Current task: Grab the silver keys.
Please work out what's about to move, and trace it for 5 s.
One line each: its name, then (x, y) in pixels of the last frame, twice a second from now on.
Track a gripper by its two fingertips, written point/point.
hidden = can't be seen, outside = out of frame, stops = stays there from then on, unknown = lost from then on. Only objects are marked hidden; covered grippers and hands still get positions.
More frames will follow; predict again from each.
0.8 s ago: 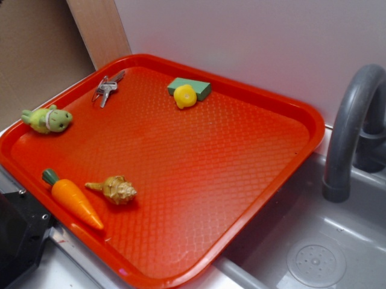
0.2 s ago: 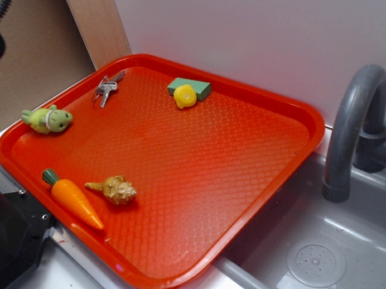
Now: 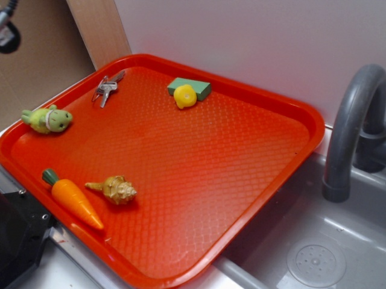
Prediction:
silver keys: (108, 89) (108, 89) (108, 89) (108, 89) (108, 89) (108, 89) (106, 91) (105, 95) (108, 101) stops
robot's right gripper: outside/(11, 41) (45, 46)/(83, 43) (74, 61)/(110, 61) (73, 66)/(109, 65) (90, 69)/(123, 68) (100, 81)/(127, 83) (103, 82)/(116, 83) (92, 82)/(102, 83) (74, 49)/(84, 49) outside (89, 32)/(114, 38)

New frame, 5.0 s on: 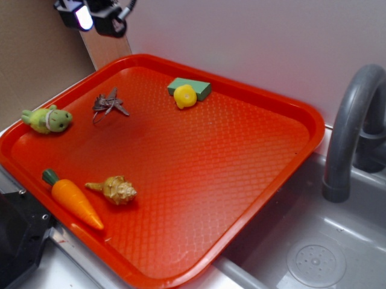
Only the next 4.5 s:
robot's right gripper: (89, 32)/(114, 38) (89, 63)/(125, 70) (95, 88)/(130, 96) (81, 114)/(112, 119) (69, 121)/(103, 129) (65, 114)/(98, 122) (73, 108)/(105, 115) (85, 111)/(118, 117) (97, 112)/(125, 118) (104, 112)/(117, 115)

